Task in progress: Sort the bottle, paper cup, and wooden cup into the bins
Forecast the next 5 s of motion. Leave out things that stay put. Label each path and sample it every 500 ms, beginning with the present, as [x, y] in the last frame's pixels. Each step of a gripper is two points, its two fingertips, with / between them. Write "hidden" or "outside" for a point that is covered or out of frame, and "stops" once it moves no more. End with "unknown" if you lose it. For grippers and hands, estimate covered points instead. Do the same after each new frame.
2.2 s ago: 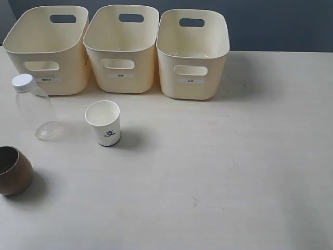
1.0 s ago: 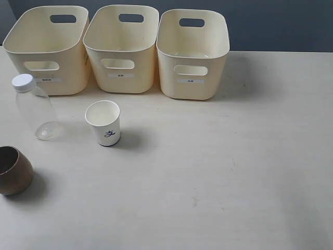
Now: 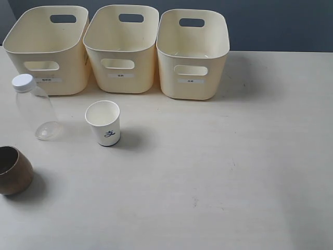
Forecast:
white paper cup: [103, 123] [103, 123] [103, 123] [103, 123] [103, 123] [103, 123] [103, 123] [103, 123] [103, 123] [106, 122] [108, 118]
black robot gripper: outside outside outside outside [176, 74]/[162, 28] [133, 114]/[124, 79] [113, 134]/[105, 107] [101, 147]/[93, 125] [95, 152]/[90, 132] [98, 155]/[98, 136] [98, 152]/[101, 133]

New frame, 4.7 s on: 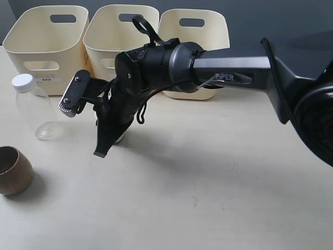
white paper cup: [109, 121] [104, 106] [87, 64] hidden hidden hidden [122, 54] [115, 64] stops
black robot gripper: [99, 155]/[102, 136] [93, 141]/[97, 123] [74, 95]/[80, 80] [76, 57]/[84, 45] [83, 48]/[92, 37] [92, 50]/[101, 39] [94, 51]/[105, 32] [91, 51]/[101, 29] [62, 53]/[77, 33] [27, 102]/[46, 83] [4, 144]/[25, 126]

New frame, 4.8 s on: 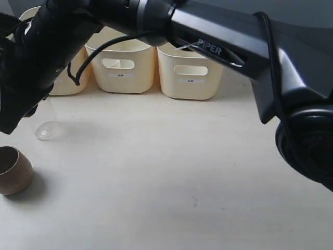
brown wooden cup: [14, 170] [14, 170] [14, 170] hidden hidden [14, 170] [16, 160] [27, 124] [70, 86] [113, 49] [152, 22]
black robot gripper: [5, 131]/[27, 114] [3, 164]/[22, 145] [2, 196]/[17, 177] [5, 205]/[15, 182] [9, 213]/[13, 187] [13, 211]/[14, 187] [18, 204]/[18, 179] [29, 171]/[30, 147] [62, 124]/[67, 105] [95, 77]/[105, 62] [126, 42]/[140, 32]

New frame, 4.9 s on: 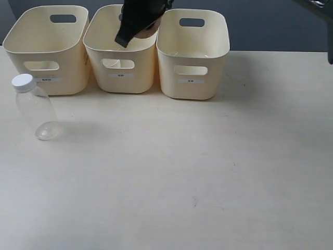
brown wooden cup: [146, 23] [173, 16] [195, 15] [194, 39] [181, 62] [178, 55] stops
black robot gripper: [121, 45]/[134, 34] [146, 33]/[161, 25] [166, 27]/[183, 22] [167, 45]/[185, 41] [168, 43]/[184, 45] [155, 43]/[172, 47] [104, 54]/[123, 57] [53, 66]/[74, 67] [11, 74]/[32, 74] [5, 86]/[26, 86] [9, 95]/[29, 95]

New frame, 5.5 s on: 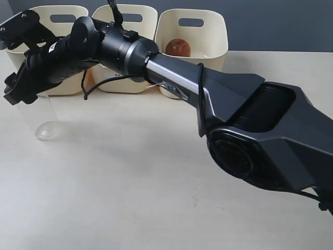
clear plastic bottle with white cap: [36, 107] [36, 107] [28, 82] [21, 56] [27, 48] [44, 50] [60, 53] [58, 55] [56, 56] stops
black robot gripper: [10, 102]/[30, 102] [14, 107]/[32, 106] [8, 82]/[25, 79] [2, 57]/[18, 52] [6, 39]/[21, 35] [17, 26]/[33, 23] [28, 12]/[44, 11] outside outside outside outside

